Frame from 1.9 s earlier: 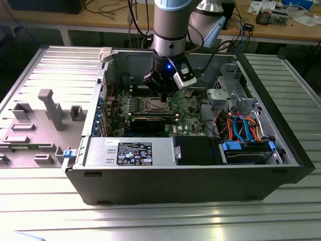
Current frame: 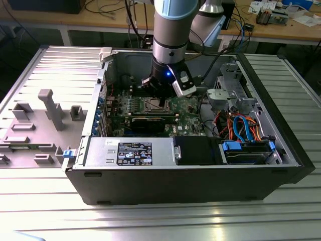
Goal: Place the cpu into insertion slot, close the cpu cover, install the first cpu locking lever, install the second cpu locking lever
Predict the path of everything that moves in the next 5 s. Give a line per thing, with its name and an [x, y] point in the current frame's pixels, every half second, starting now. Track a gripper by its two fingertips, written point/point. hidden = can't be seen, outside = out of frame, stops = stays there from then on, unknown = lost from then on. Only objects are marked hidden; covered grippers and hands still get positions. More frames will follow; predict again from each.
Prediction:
gripper: [162, 104]/[162, 104] [162, 104]/[162, 104] [162, 104]/[162, 104] [159, 106]/[159, 106] [150, 107]/[150, 107] [148, 108]/[148, 108] stops

